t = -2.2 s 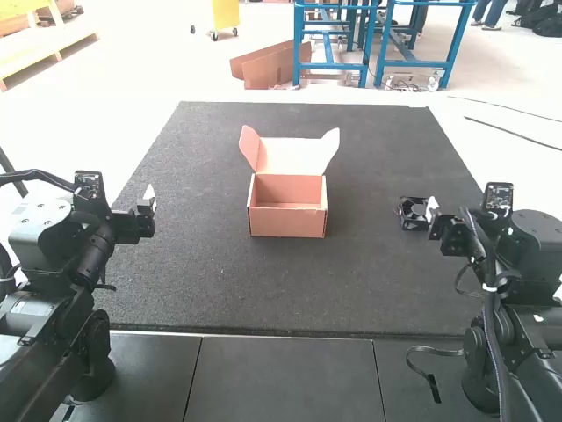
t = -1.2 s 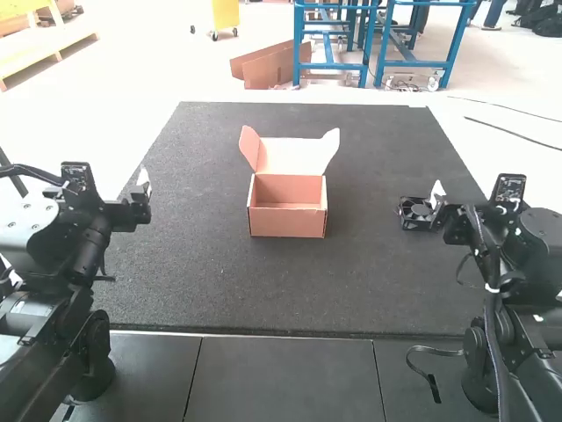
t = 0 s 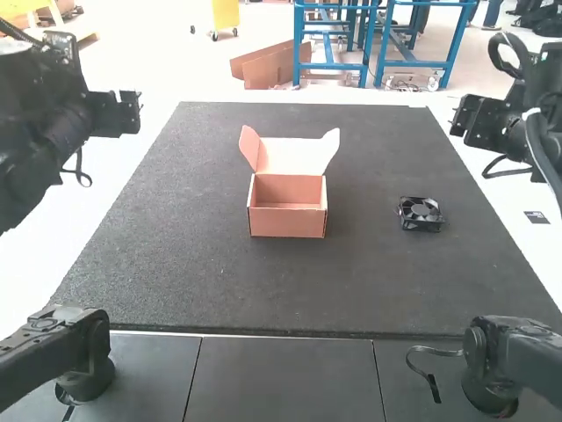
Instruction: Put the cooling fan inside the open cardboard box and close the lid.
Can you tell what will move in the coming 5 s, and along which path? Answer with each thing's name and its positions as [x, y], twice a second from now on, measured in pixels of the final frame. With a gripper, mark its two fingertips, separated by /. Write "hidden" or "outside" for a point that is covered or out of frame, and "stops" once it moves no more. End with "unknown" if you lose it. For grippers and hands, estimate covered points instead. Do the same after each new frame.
robot's left gripper: [78, 87]/[137, 90] [92, 96]/[146, 99] [105, 121]/[156, 125] [109, 121]/[159, 123] [109, 120]/[159, 121] [109, 120]/[159, 121] [110, 121]/[160, 122] [111, 121]/[161, 122] [112, 122]/[161, 123] [112, 127]/[161, 128] [112, 127]/[161, 128]
robot's right gripper: [457, 116]/[508, 124] [449, 105]/[498, 110] [461, 147]/[508, 150] [449, 187]/[490, 188] [441, 200]/[480, 201] [438, 205]/[476, 207] [438, 204]/[474, 206] [437, 208]/[473, 210] [439, 216]/[471, 218] [442, 217]/[442, 217] [441, 215]/[441, 215]

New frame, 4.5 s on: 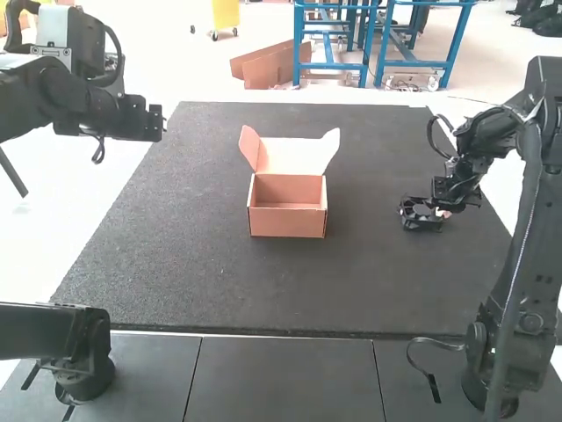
black cooling fan: [421, 214] [421, 214] [431, 174] [383, 142] [318, 142] [290, 151] [284, 167] [289, 182] [287, 188] [286, 205] [286, 207]
robot's left gripper: [112, 126]/[161, 128] [112, 127]/[161, 129] [114, 127]/[163, 129] [119, 138]/[167, 139] [123, 142]/[170, 144] [125, 143]/[172, 145] [125, 146]/[172, 147] [125, 146]/[172, 148] [125, 146]/[172, 148] [125, 147]/[172, 149] [129, 144]/[175, 145]
robot's right gripper: [443, 217]/[443, 217] [441, 215]/[441, 215] [456, 177]/[456, 177] [417, 146]/[417, 146] [342, 146]/[342, 146] [313, 157]/[313, 157] [305, 170]/[305, 170] [311, 183]/[311, 183] [307, 189]/[307, 189] [297, 189]/[312, 192] [283, 138]/[317, 148]

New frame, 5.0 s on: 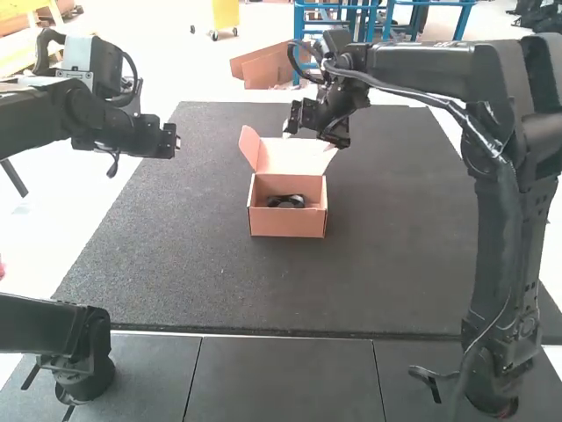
robot's left gripper: [130, 145]/[176, 146] [154, 147]/[195, 149] [179, 142]/[216, 144] [179, 139]/[215, 140] [193, 128]/[227, 129] [204, 127]/[238, 129] [211, 128]/[244, 130] [211, 128]/[244, 130] [211, 128]/[244, 130] [213, 130]/[247, 132] [217, 126]/[251, 128]
robot's right gripper: [287, 138]/[321, 147] [321, 137]/[356, 137] [324, 123]/[358, 124] [320, 127]/[353, 128] [335, 120]/[367, 123] [335, 120]/[367, 123] [331, 128]/[360, 131] [333, 130]/[354, 132] [339, 134]/[344, 134] [339, 134]/[339, 134] [327, 131]/[327, 131]

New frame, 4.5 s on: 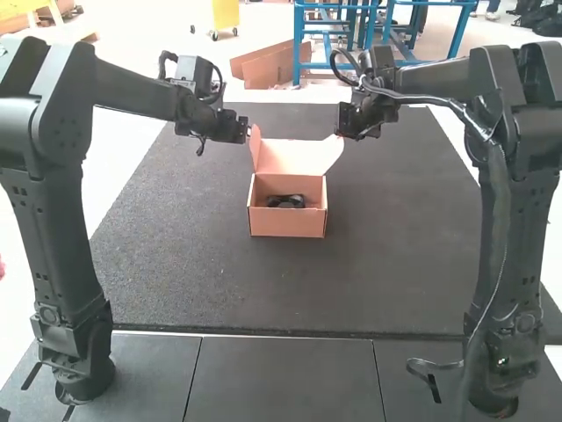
robot's left gripper: [213, 130]/[247, 132] [217, 126]/[251, 128] [216, 135]/[250, 138] [223, 136]/[257, 138] [220, 134]/[255, 137] [227, 144]/[262, 147] [221, 141]/[258, 145] [219, 144]/[256, 148] [213, 99]/[251, 101] [261, 103]/[298, 107] [262, 140]/[297, 148]
robot's right gripper: [339, 134]/[339, 134] [327, 131]/[327, 131] [327, 133]/[327, 133] [325, 145]/[325, 145] [321, 156]/[321, 156] [325, 168]/[325, 168] [322, 176]/[322, 176] [319, 190]/[319, 190] [305, 185]/[341, 180] [325, 130]/[363, 129] [338, 115]/[378, 116]

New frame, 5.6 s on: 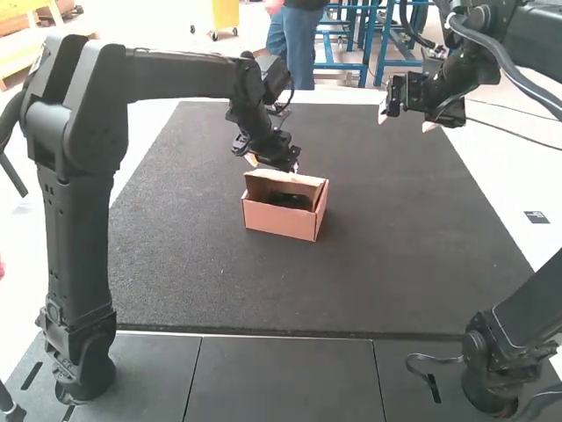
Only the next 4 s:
robot's left gripper: [257, 162]/[292, 172] [259, 188]/[292, 201] [264, 126]/[300, 137] [213, 60]/[256, 66] [176, 56]/[224, 63] [121, 93]/[173, 99] [98, 133]/[154, 137] [111, 160]/[164, 166] [128, 190]/[176, 196]
robot's right gripper: [384, 119]/[425, 125] [384, 125]/[424, 131] [383, 123]/[424, 129] [387, 113]/[428, 114] [407, 129]/[451, 129] [422, 139]/[469, 139] [428, 146]/[476, 148] [425, 167]/[472, 166] [422, 200]/[469, 198]

